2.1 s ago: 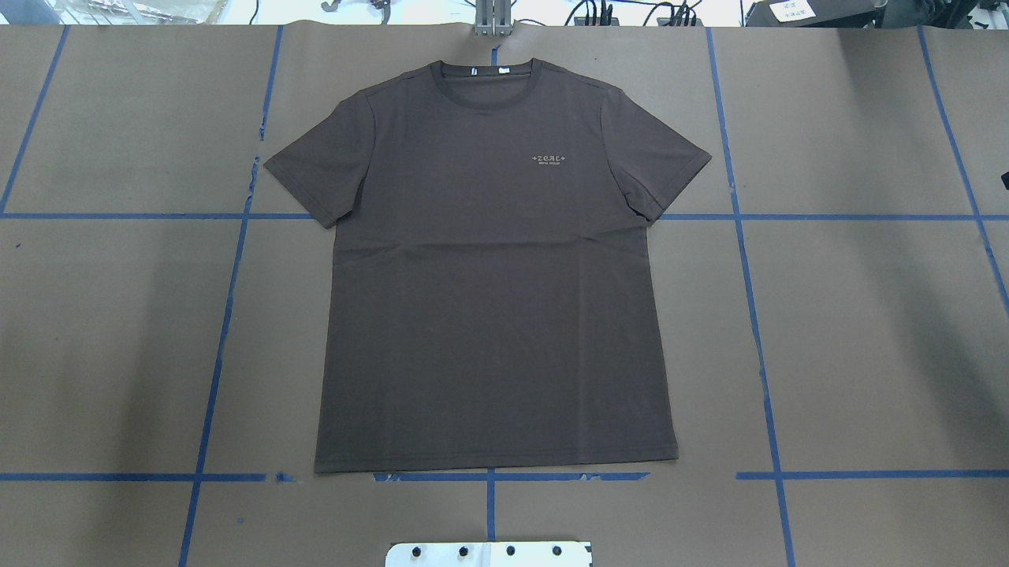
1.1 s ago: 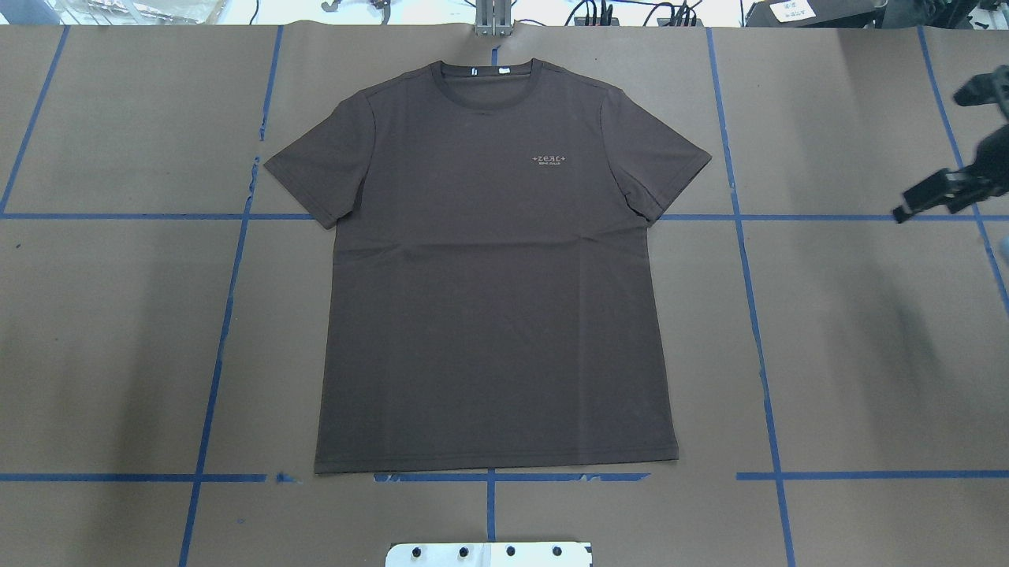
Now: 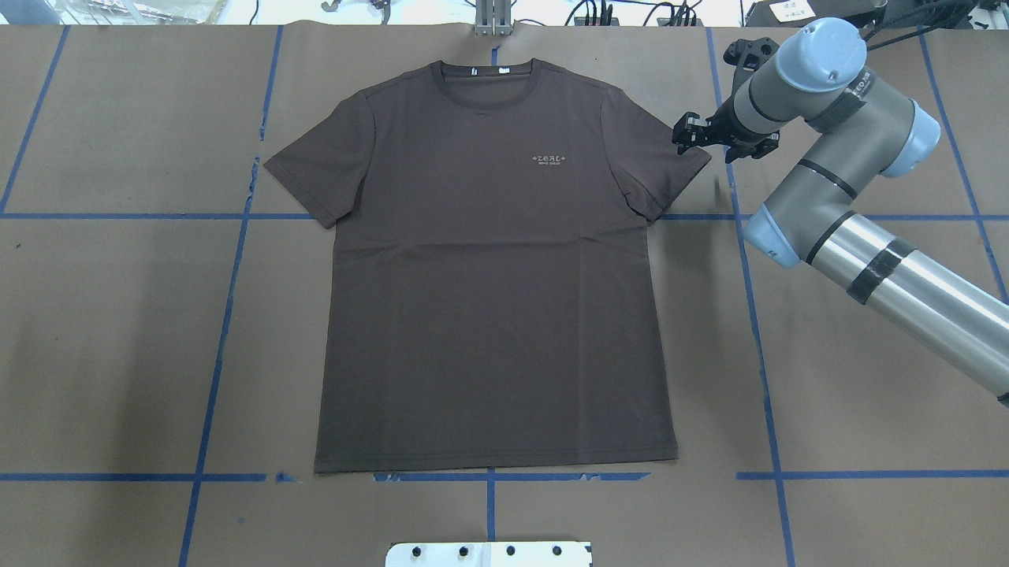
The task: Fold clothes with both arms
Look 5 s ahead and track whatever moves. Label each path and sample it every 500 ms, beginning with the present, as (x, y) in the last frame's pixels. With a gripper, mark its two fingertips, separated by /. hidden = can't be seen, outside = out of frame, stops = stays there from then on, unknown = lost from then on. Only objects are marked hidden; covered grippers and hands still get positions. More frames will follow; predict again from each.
robot's left gripper: outside outside outside outside outside outside outside outside outside (8, 142)/(59, 141) (180, 161)/(232, 153)
robot's right gripper: (681, 151)/(726, 159) (682, 153)/(722, 161) (690, 157)/(717, 162) (688, 156)/(715, 161) (690, 156)/(716, 162) (698, 157)/(699, 157) (631, 151)/(632, 151) (582, 151)/(583, 152) (551, 132)/(578, 146) (573, 125)/(621, 149) (640, 142)/(689, 167)

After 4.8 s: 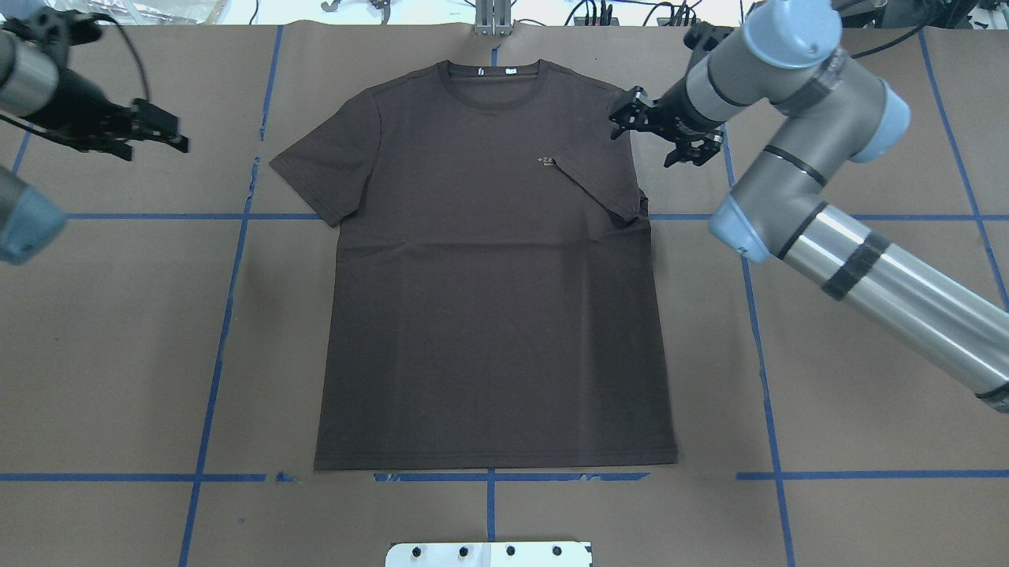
robot's left gripper: (137, 156)/(189, 149) (228, 167)/(278, 158) (256, 171)/(303, 164) (264, 175)/(304, 169) (267, 167)/(303, 162) (270, 161)/(299, 157) (295, 151)/(302, 150) (334, 146)/(335, 146) (386, 150)/(387, 150) (391, 147)/(412, 139) (386, 170)/(416, 158)
robot's right gripper: (618, 137)/(666, 162) (682, 149)/(731, 172) (697, 152)/(746, 174) (699, 151)/(748, 173) (698, 149)/(748, 171) (698, 147)/(747, 170) (696, 145)/(745, 168) (697, 145)/(746, 168) (689, 155)/(739, 176) (668, 163)/(719, 181) (651, 209)/(701, 233)

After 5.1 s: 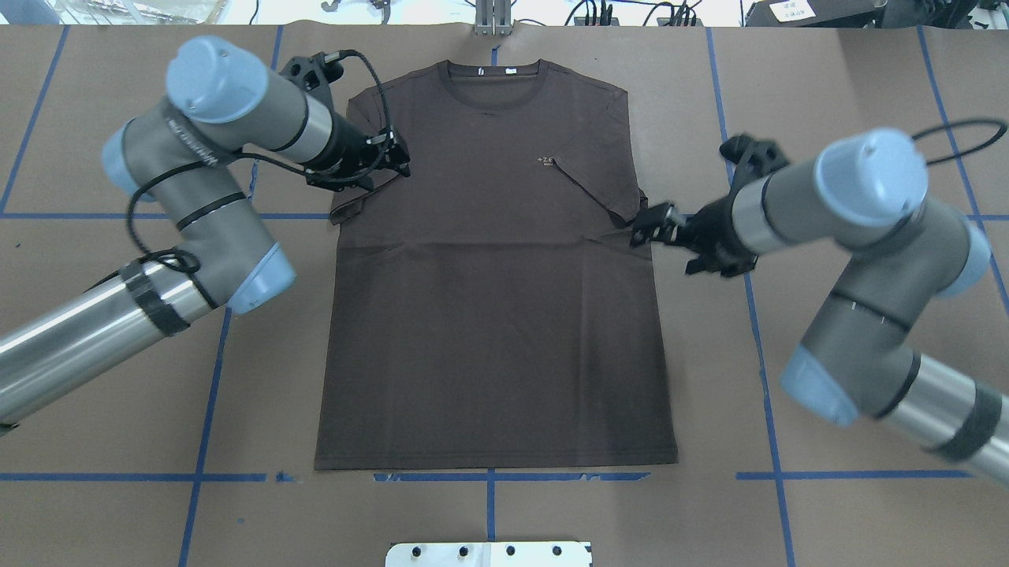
robot's left gripper: (376, 184)/(408, 171) (355, 213)/(389, 198) (352, 216)/(386, 200) (351, 217)/(384, 201) (349, 219)/(382, 203) (348, 219)/(381, 203) (349, 220)/(384, 203) (359, 357)/(395, 338) (320, 443)/(357, 425) (305, 465)/(342, 448) (304, 469)/(338, 453)
robot's right gripper: (637, 240)/(688, 264) (615, 355)/(666, 384) (619, 413)/(666, 445) (631, 429)/(677, 459) (643, 436)/(683, 463) (656, 445)/(676, 458) (661, 454)/(663, 455) (653, 453)/(655, 455) stops

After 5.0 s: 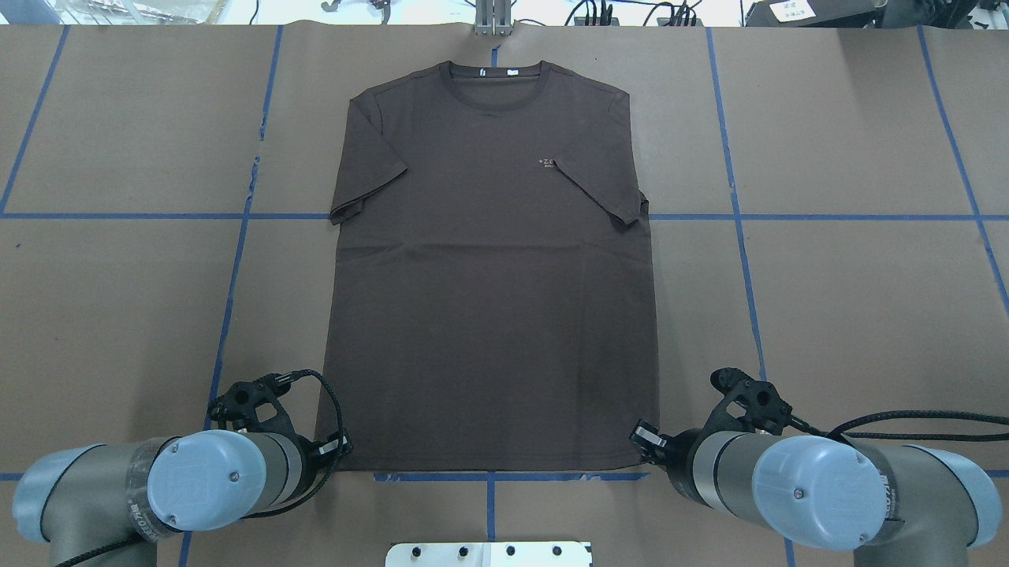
dark grey t-shirt: (492, 277) (492, 277) (492, 281) (490, 295) (488, 319) (482, 276) (478, 247) (478, 229) (482, 221) stops
robot's left gripper: (304, 469)/(338, 453) (308, 470)/(333, 458) (321, 468)/(322, 467) (329, 521)/(330, 521) (323, 508)/(324, 507) (292, 373)/(293, 372) (298, 275)/(299, 274) (304, 213)/(305, 213) (316, 180)/(317, 180) (313, 164)/(314, 163) (308, 158)/(309, 158)
robot's right gripper: (648, 453)/(650, 454) (649, 452)/(650, 453) (649, 452)/(650, 453) (654, 484)/(656, 485) (662, 471)/(664, 473) (634, 318)/(635, 319) (638, 222)/(639, 223) (626, 177)/(627, 177) (630, 155)/(631, 156) (623, 140)/(625, 141) (615, 130)/(616, 131)

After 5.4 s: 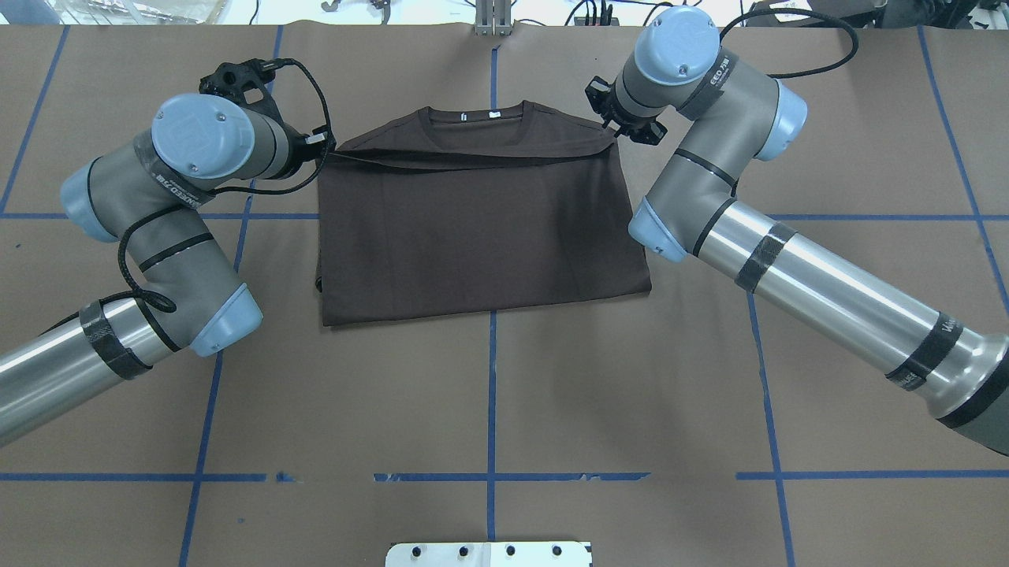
dark grey t-shirt: (479, 217) (479, 217) (479, 217) (479, 217) (479, 217) (479, 217) (497, 239) (556, 334) (590, 392) stops
robot's left gripper: (299, 161)/(318, 154) (298, 157)/(327, 146) (296, 156)/(325, 144) (296, 156)/(324, 144) (297, 155)/(325, 143) (296, 154)/(323, 143) (294, 154)/(322, 143) (290, 153)/(318, 141) (312, 161)/(341, 147) (363, 260)/(392, 242) (381, 352)/(411, 331)
robot's right gripper: (609, 126)/(617, 132) (594, 143)/(634, 173) (607, 224)/(649, 255) (623, 251)/(662, 280) (622, 265)/(656, 289) (636, 277)/(639, 279) (651, 302)/(652, 302) (702, 471)/(703, 472) outside (647, 417)/(706, 454) (643, 318)/(696, 358)

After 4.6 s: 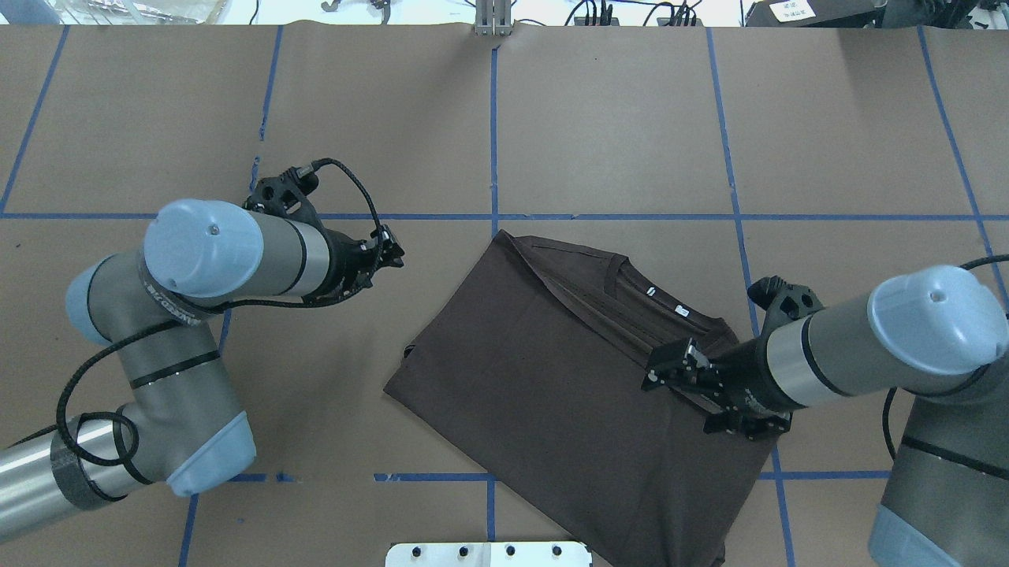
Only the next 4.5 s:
dark grey t-shirt: (590, 392) (590, 392) (590, 392) (590, 392) (590, 392) (587, 390) (584, 388) (566, 367) (539, 334) (512, 301)
robot's left gripper: (369, 276)/(398, 258) (380, 359)/(410, 338) (381, 383)/(411, 362) (381, 393)/(410, 373) (384, 406)/(410, 389) (398, 399)/(401, 396) (395, 388)/(396, 388) (359, 307)/(360, 307) (382, 181)/(383, 181) (418, 149)/(420, 148)
robot's right gripper: (646, 393)/(704, 431) (642, 315)/(695, 355) (641, 313)/(693, 353) (632, 308)/(685, 348) (632, 307)/(684, 347) (633, 305)/(685, 346) (635, 304)/(687, 345) (637, 302)/(688, 342) (638, 302)/(689, 342) (613, 297)/(664, 335)

